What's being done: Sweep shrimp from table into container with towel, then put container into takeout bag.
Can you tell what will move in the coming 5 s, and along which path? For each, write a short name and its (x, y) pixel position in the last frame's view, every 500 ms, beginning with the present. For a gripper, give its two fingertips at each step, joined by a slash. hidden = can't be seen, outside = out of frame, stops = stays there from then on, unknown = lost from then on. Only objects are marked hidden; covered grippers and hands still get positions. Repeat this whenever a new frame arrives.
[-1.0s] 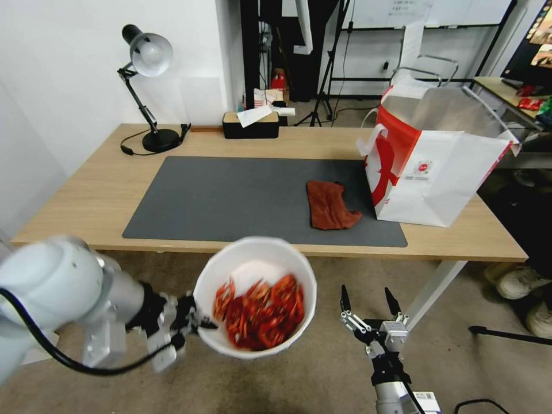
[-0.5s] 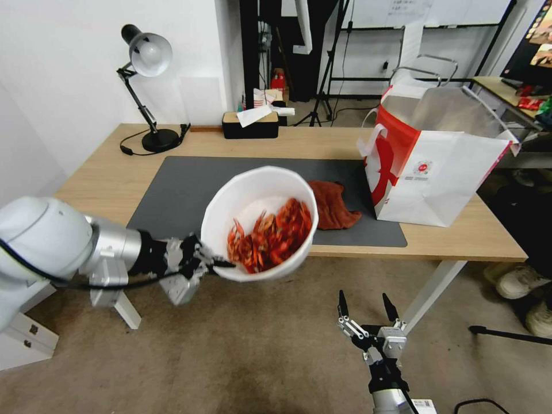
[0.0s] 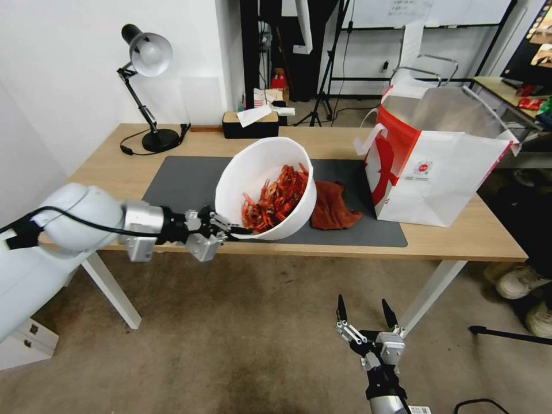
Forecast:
white container with shrimp: (266, 190) (292, 176) (315, 144) (354, 81) (414, 53) (442, 59) (436, 94) (429, 129) (427, 146) stops
robot's left gripper: (249, 233)/(248, 233) (274, 215)/(274, 216) (302, 178)/(302, 178) (337, 117)/(337, 118) (387, 99)/(387, 99) (414, 108)/(414, 108) (416, 130)/(416, 130) (425, 114)/(414, 131) (435, 93)/(424, 137) (389, 88)/(424, 105) (338, 102)/(375, 102)

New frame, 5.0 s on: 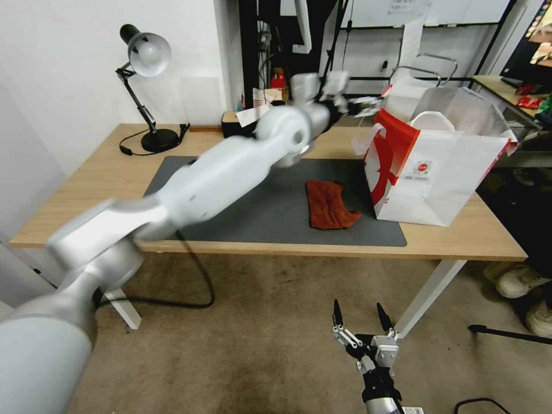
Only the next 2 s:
robot's left gripper: (338, 102)/(375, 102) (275, 134)/(310, 138) (216, 183)/(254, 193) (180, 244)/(220, 254) (161, 264)/(200, 269)
robot's right gripper: (378, 304)/(337, 301) (380, 299)/(339, 295) (386, 292)/(342, 289) (393, 283)/(349, 282) (398, 274)/(355, 272)

